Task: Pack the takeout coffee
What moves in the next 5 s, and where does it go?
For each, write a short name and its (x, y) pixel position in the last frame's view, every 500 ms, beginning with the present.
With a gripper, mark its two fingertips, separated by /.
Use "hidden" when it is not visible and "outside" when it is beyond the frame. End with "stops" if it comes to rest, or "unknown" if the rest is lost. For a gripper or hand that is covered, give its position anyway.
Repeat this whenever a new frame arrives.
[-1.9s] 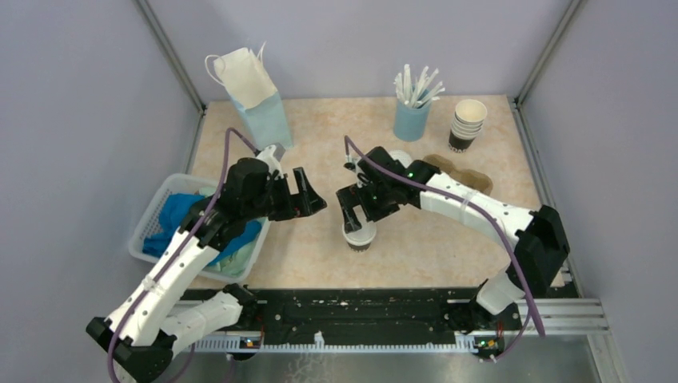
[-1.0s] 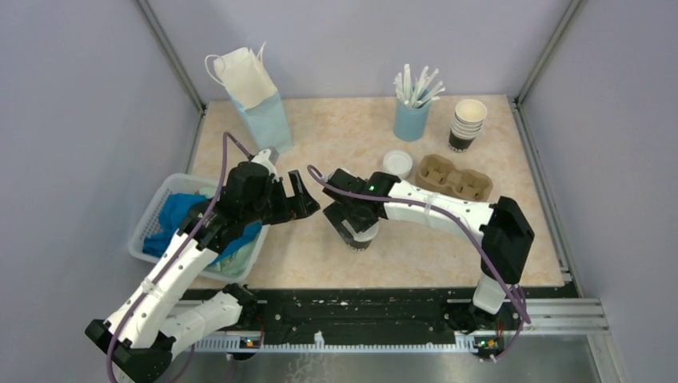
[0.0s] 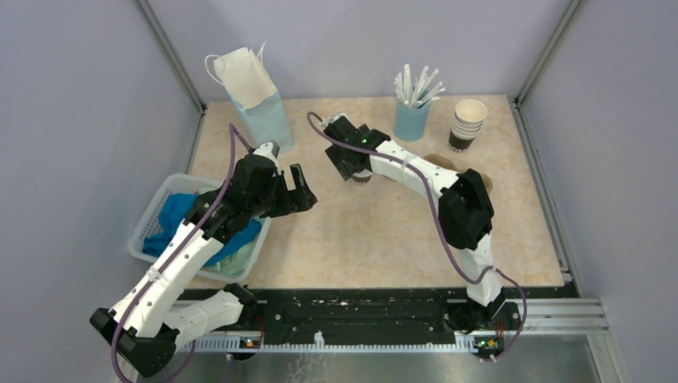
lidded black coffee cup: (361, 166) (362, 150) stops
robot's left gripper: (285, 205)/(315, 199) (287, 203)/(317, 198) (288, 201)/(318, 195) (291, 204)/(319, 197) (302, 214)/(327, 205) (319, 195)/(346, 191) (325, 170)/(352, 178) stops
robot's right gripper: (352, 170)/(373, 155) (352, 155)/(374, 141) (348, 152)/(373, 135) (358, 163)/(386, 147) (432, 204)/(464, 201) (459, 182)/(482, 195) (486, 182)/(497, 195) (483, 184)/(491, 194) (482, 185)/(487, 192) stops

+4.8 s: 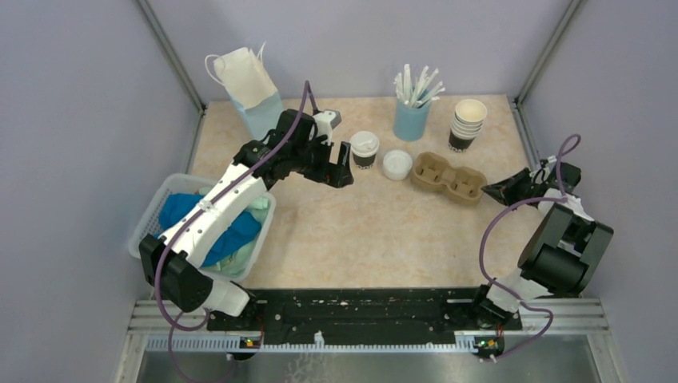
brown cardboard cup carrier: (448, 178) (456, 181) (456, 183) (456, 183) (465, 169) (465, 154) (409, 175) (389, 215) (388, 208) (389, 200) (394, 200)
brown cardboard cup carrier: (448, 180) (454, 184) (456, 186) (456, 186) (461, 188) (468, 190) stops
robot's left gripper: (326, 172)/(352, 180) (325, 172)/(352, 181) (325, 173)/(351, 181) (324, 173)/(350, 182) (323, 172)/(349, 181) (317, 165)/(345, 170) (277, 149)/(305, 137) (219, 117)/(246, 99) (209, 96)/(235, 82) (212, 80)/(223, 75) (219, 76)/(219, 76)
robot's right gripper: (484, 189)/(484, 189) (494, 186)/(494, 187) (489, 194)/(491, 196) (486, 192)/(488, 197) (490, 192)/(490, 192) (507, 150)/(507, 150) (433, 185)/(433, 185) (430, 204)/(430, 204) (427, 195)/(428, 195) (425, 189)/(425, 189) (432, 184)/(432, 184)

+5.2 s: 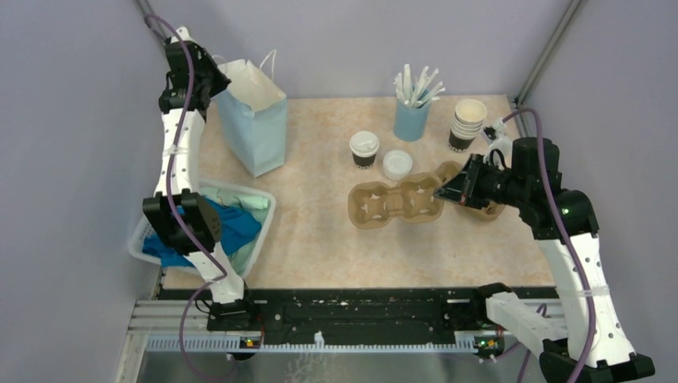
light blue paper bag: (252, 116) (255, 134) (303, 177) (350, 214) (366, 215) (366, 212) (368, 211) (368, 213) (369, 212) (373, 209) (370, 205)
brown cardboard cup carrier: (396, 200) (399, 225) (408, 236) (419, 228) (438, 200) (432, 187) (420, 194) (424, 187) (415, 193) (390, 201) (376, 202)
robot's left gripper: (224, 78)/(224, 78) (239, 93)/(239, 93) (284, 126)/(284, 126) (358, 167)/(358, 167) (369, 180)/(369, 180) (368, 176)/(368, 176) (372, 170)/(372, 170) (375, 172)/(375, 172) stops
robot's right gripper: (436, 192)/(436, 192) (441, 214)/(442, 214) (451, 224)/(452, 224) (472, 221)/(472, 220) (484, 189)/(484, 189) (469, 174)/(470, 173) (456, 180)/(456, 180) (462, 173)/(463, 173) (453, 178)/(453, 178) (422, 182)/(422, 182) (408, 181)/(409, 181)

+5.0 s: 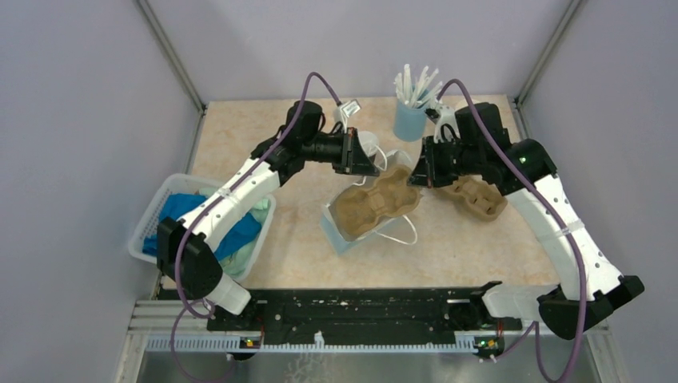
light blue paper bag: (370, 205) (372, 205) (378, 205) (377, 205) (377, 205) (376, 204) (373, 203) (371, 201) (361, 195) stops
brown cardboard cup carrier: (376, 202) (378, 200) (382, 202) (375, 205) (373, 205) (371, 205) (371, 206) (371, 208) (364, 207) (358, 206) (358, 206)
robot's left gripper: (379, 172)/(379, 172) (380, 168)/(380, 168) (381, 162)/(381, 162) (381, 165)/(381, 165) (380, 165)/(380, 165) (380, 165)/(380, 165) (380, 165)/(380, 165) (374, 165)/(374, 165) (328, 167)/(356, 163) (292, 202)/(322, 187) (309, 224)/(328, 209)
robot's right gripper: (408, 181)/(409, 181) (410, 176)/(410, 176) (411, 180)/(412, 180) (401, 185)/(401, 185) (399, 186)/(400, 186) (397, 186)/(397, 186) (396, 186)/(406, 183) (411, 172)/(442, 167) (402, 168)/(435, 162) (390, 161)/(414, 157) (380, 153)/(390, 150)

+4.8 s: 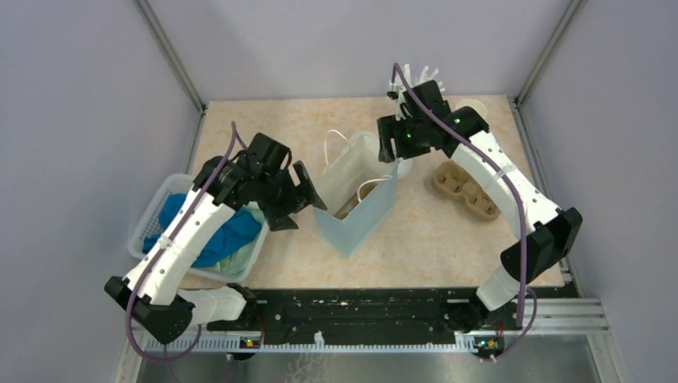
light blue paper bag: (356, 195) (356, 189) (360, 181) (363, 177) (363, 177) (349, 181) (330, 191) (318, 194) stops
robot's left gripper: (298, 225)/(324, 207) (321, 194)/(323, 193) (295, 169)/(303, 166) (283, 170)/(313, 164) (304, 165)/(323, 163) (303, 165)/(303, 165) (285, 186)/(285, 186) (271, 192)/(271, 192) (264, 195)/(268, 195) stops
robot's right gripper: (381, 158)/(401, 153) (378, 148)/(379, 148) (381, 146)/(387, 146) (382, 144)/(414, 144) (404, 146)/(439, 146) (422, 158)/(461, 157) (394, 159)/(426, 154) (371, 151)/(402, 147) (354, 138)/(382, 133) (350, 144)/(378, 136) (351, 146)/(377, 138)

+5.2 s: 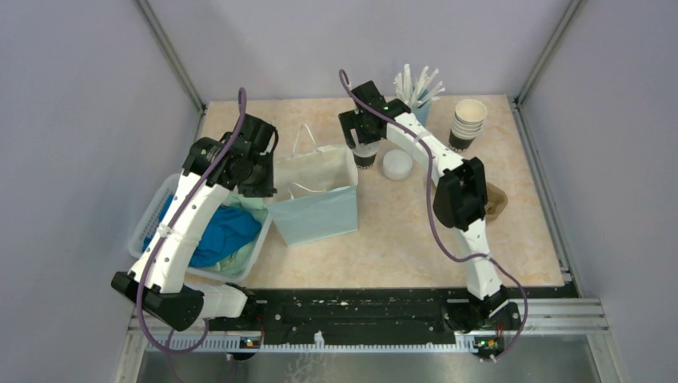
lidded black coffee cup: (363, 149) (363, 149) (363, 149) (365, 152) (379, 165) (400, 183) (399, 182) (378, 162) (364, 157) (361, 153) (347, 169)
light blue paper bag: (314, 196) (314, 196) (314, 196) (314, 196) (314, 196) (317, 194) (328, 189) (334, 188) stops
robot's left gripper: (264, 194)/(269, 194) (265, 194)/(270, 194) (265, 195)/(271, 194) (264, 194)/(274, 194) (262, 192)/(278, 192) (271, 184)/(278, 184) (292, 175)/(295, 175) (296, 166)/(298, 167) (275, 167)/(295, 167) (289, 166)/(295, 166) (301, 162)/(301, 162)
robot's right gripper: (351, 146)/(377, 138) (351, 146)/(375, 137) (350, 147)/(374, 138) (351, 146)/(373, 138) (367, 154)/(391, 148) (398, 175)/(423, 167) (402, 178)/(423, 164) (378, 164)/(395, 146) (365, 156)/(384, 139) (363, 154)/(380, 134) (346, 180)/(358, 156)

